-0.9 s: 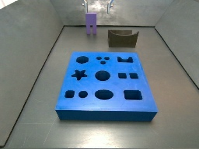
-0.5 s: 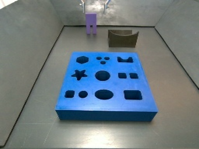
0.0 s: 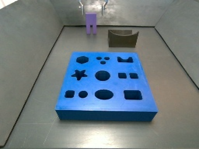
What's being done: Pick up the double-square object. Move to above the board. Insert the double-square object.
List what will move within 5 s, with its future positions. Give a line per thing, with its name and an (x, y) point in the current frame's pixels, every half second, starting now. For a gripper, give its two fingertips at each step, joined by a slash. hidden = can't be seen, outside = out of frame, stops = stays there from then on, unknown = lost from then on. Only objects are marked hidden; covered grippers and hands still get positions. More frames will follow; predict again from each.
purple double-square peg: (91, 23) (91, 23) (93, 23) (94, 22) (98, 17) (103, 11) (111, 2) hidden hidden hidden hidden
gripper: (102, 15)/(85, 15) (101, 16)/(85, 17) (97, 18)/(89, 18) (97, 19)/(90, 19) (98, 19)/(90, 19) (106, 7)/(98, 8) outside outside outside outside outside

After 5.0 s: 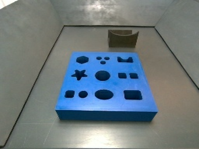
purple double-square peg: hidden hidden (102, 0) (105, 0) (115, 5) (123, 15) (129, 29) (135, 44) (135, 52) (132, 57) (131, 61)
gripper: outside outside outside outside outside (134, 4)/(116, 4) (139, 19)/(122, 20) (144, 34)/(128, 35) (144, 45)/(128, 46) (140, 50)/(125, 51) (139, 53)/(124, 54)

